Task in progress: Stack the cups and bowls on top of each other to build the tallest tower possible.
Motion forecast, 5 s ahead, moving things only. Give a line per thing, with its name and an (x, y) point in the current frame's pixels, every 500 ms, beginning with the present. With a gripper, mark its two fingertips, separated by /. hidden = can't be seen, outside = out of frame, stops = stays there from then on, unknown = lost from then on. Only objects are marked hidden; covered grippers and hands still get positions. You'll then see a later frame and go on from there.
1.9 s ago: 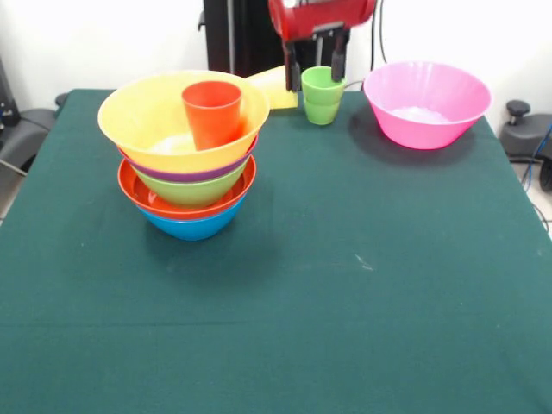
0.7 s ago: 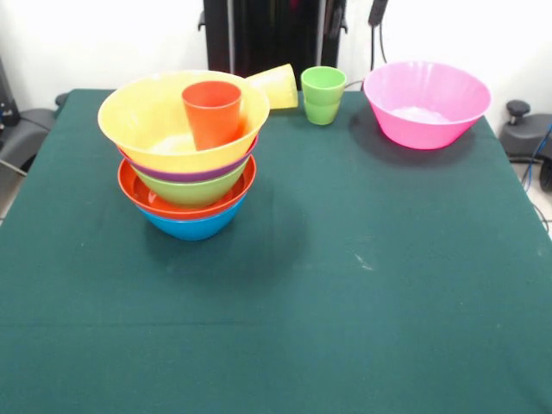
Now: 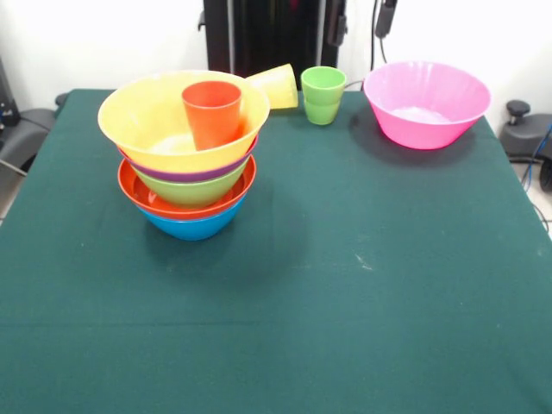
gripper: (382, 37)/(348, 43) (393, 42)/(361, 47) (401, 40)/(370, 45) (390, 77)/(360, 82) (374, 111)/(344, 116) (362, 115)/(333, 120) (369, 79)/(339, 83) (385, 38)/(354, 41) (420, 51)/(391, 55) (418, 95)/(391, 99) (377, 141)/(349, 145)

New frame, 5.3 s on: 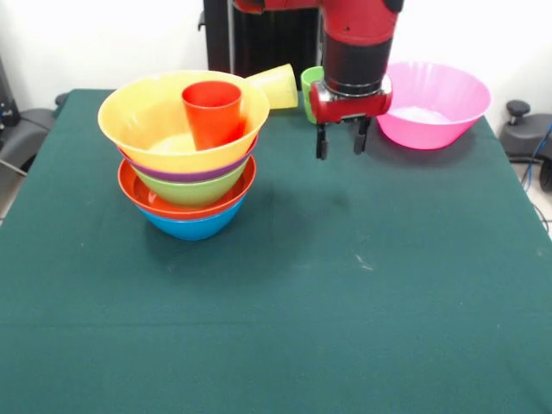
pink bowl: (426, 104) (426, 104) (426, 104) (426, 104) (426, 104) (426, 104) (426, 104) (426, 104) (421, 97) (417, 91) (421, 91)
gripper: (358, 153)/(331, 158) (379, 144)/(353, 149) (397, 85)/(369, 89) (404, 78)/(376, 82) (407, 89)/(381, 94) (400, 91)/(375, 96) (392, 98)/(369, 103) (388, 112)/(367, 117) (380, 113)/(359, 118) (379, 113)/(368, 116) (379, 113)/(367, 116)

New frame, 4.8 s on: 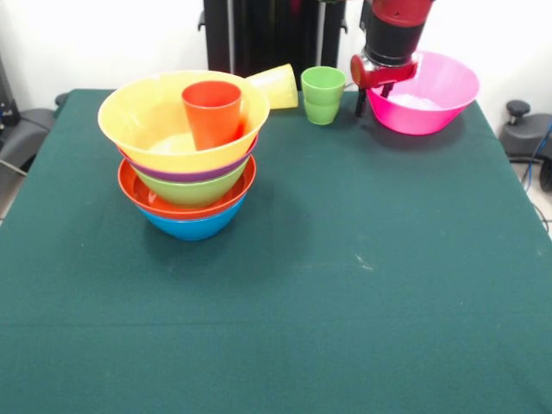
pink bowl: (417, 91) (426, 90) (442, 65) (463, 21) (457, 1) (352, 1) (258, 3) (254, 5) (265, 8) (261, 8) (235, 4)
gripper: (379, 113)/(367, 115) (382, 111)/(371, 113) (397, 64)/(397, 64) outside outside outside outside outside outside outside outside

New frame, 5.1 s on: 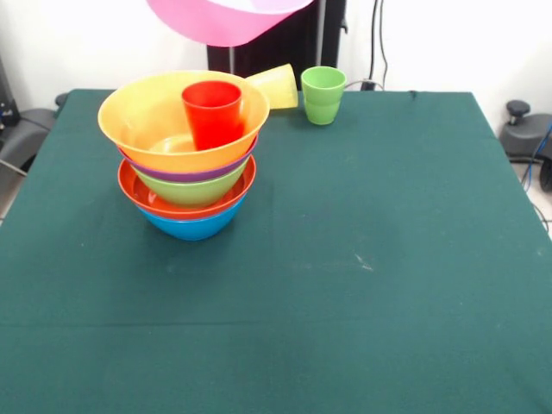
pink bowl: (229, 3) (235, 45) (281, 91) (351, 172) (342, 179) stops
gripper: outside outside outside outside outside outside (338, 12)/(303, 26) (370, 22)/(333, 36) (370, 43)/(334, 56) (401, 65)/(367, 77) (418, 74)/(386, 86)

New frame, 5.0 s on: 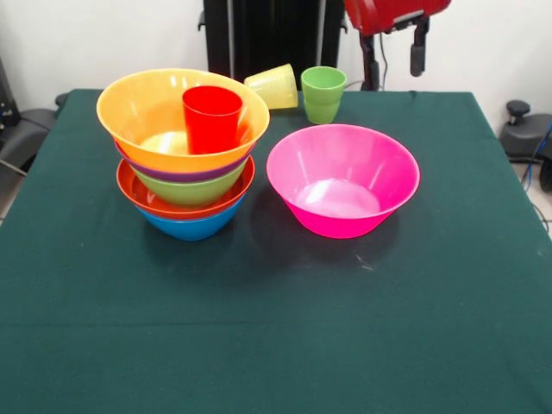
gripper: (418, 74)/(386, 86) (412, 93)/(380, 103) (380, 124)/(348, 134) (377, 134)/(346, 144) (399, 129)/(371, 140) (401, 137)/(376, 146) (382, 168)/(365, 173) (354, 175)/(354, 175) (344, 168)/(344, 168) (352, 158)/(327, 164) (362, 163)/(336, 169)

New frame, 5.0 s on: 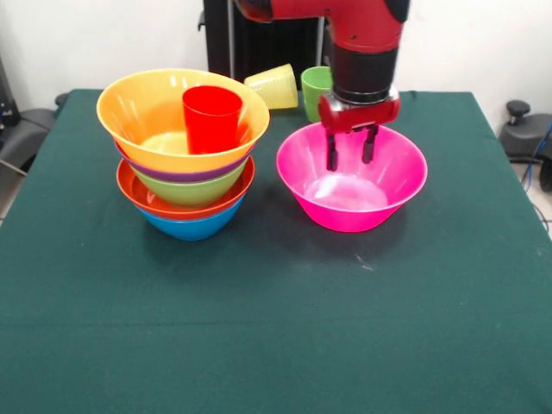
pink bowl: (351, 174) (351, 174) (351, 174) (351, 174) (351, 174) (350, 173) (336, 175) (333, 189) (325, 195) (299, 200) (294, 177)
red cup: (212, 120) (212, 120) (212, 120) (212, 120) (212, 120) (212, 120) (212, 120) (212, 120) (212, 120) (199, 124) (184, 127)
large yellow bowl: (183, 121) (183, 121) (183, 121) (183, 121) (183, 121) (183, 121) (183, 121) (183, 121) (183, 121) (165, 121) (150, 121)
purple bowl: (185, 152) (185, 152) (185, 152) (185, 152) (185, 152) (185, 152) (185, 152) (185, 152) (185, 152) (167, 153) (154, 153)
green bowl: (188, 171) (188, 171) (188, 171) (188, 171) (188, 171) (188, 171) (188, 171) (188, 171) (188, 171) (170, 172) (156, 172)
red bowl: (186, 181) (186, 181) (186, 181) (186, 181) (186, 181) (186, 181) (186, 181) (186, 181) (186, 181) (164, 181) (149, 180)
blue bowl: (189, 202) (189, 202) (189, 202) (189, 202) (189, 202) (189, 202) (189, 202) (189, 202) (189, 202) (166, 202) (154, 201)
gripper: (363, 163)/(337, 169) (399, 144)/(373, 149) (417, 137)/(391, 143) (421, 138)/(395, 142) (436, 141)/(410, 144) (429, 167)/(403, 170) (407, 210)/(380, 213) (396, 214)/(370, 217) (391, 216)/(367, 218) (369, 195)/(364, 195) (361, 145)/(337, 147)

